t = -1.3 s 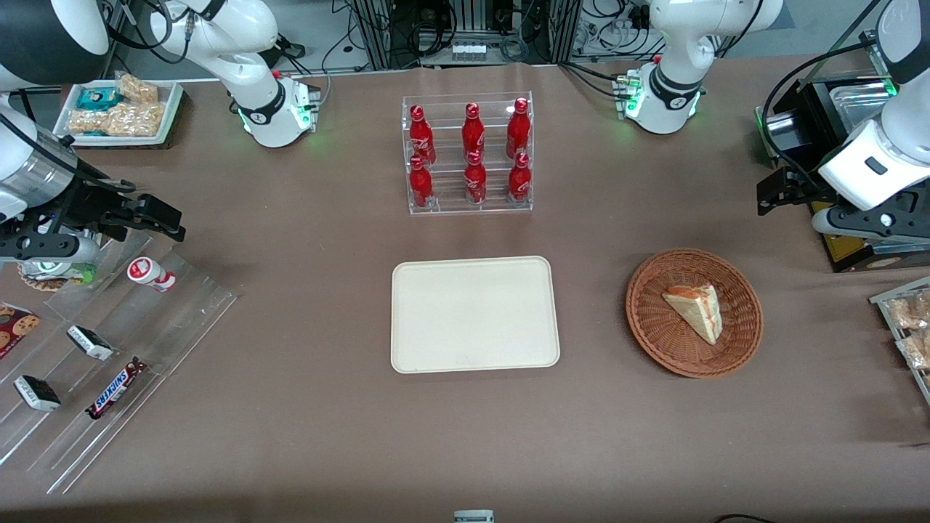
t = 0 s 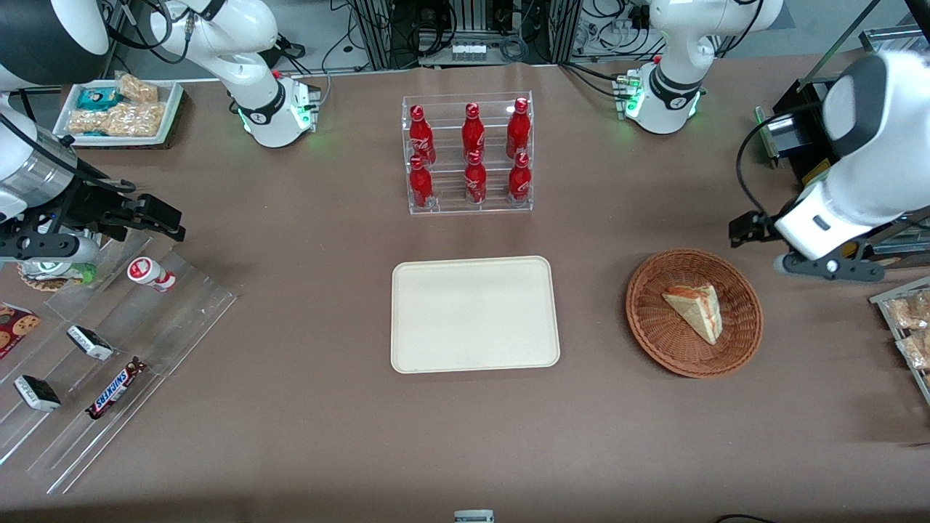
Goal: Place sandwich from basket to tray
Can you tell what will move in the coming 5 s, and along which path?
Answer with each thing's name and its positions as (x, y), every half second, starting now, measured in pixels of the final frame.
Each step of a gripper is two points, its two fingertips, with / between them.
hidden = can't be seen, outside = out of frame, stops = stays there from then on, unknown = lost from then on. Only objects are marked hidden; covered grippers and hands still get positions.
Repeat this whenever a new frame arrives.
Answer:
triangular sandwich: (696, 309) (696, 309) (696, 310) (687, 311) (679, 312) (595, 314) (511, 318) (472, 321) (465, 321) stops
gripper: (736, 242)/(790, 248) (709, 279)/(754, 277) (703, 315)/(733, 291) (693, 317)/(711, 296) (695, 308)/(700, 302) (598, 305)/(604, 302) (505, 308)/(511, 307) (470, 313)/(476, 313) (455, 314)/(476, 312) (467, 299)/(513, 294) (562, 291)/(611, 277)

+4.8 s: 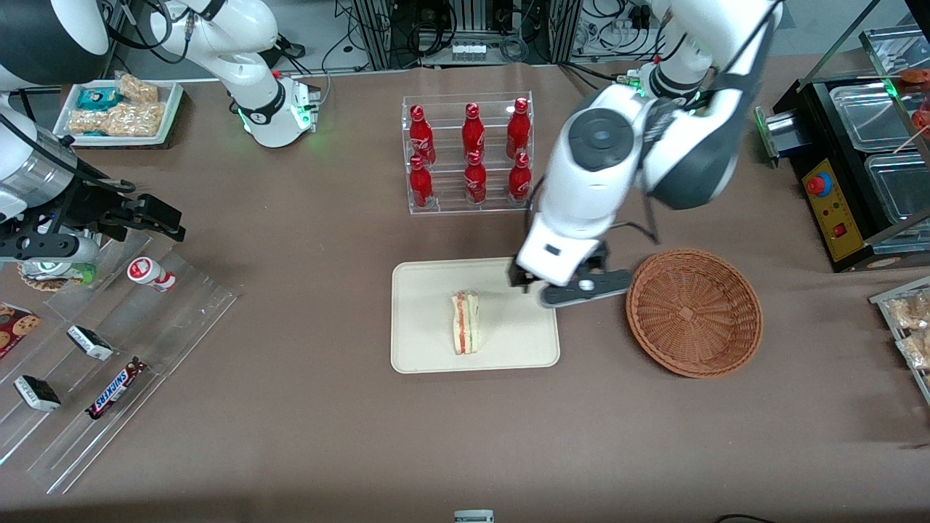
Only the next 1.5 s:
gripper: (526, 290)/(576, 279) (628, 289)/(678, 277) (725, 251)/(781, 245) (787, 207)/(848, 206)

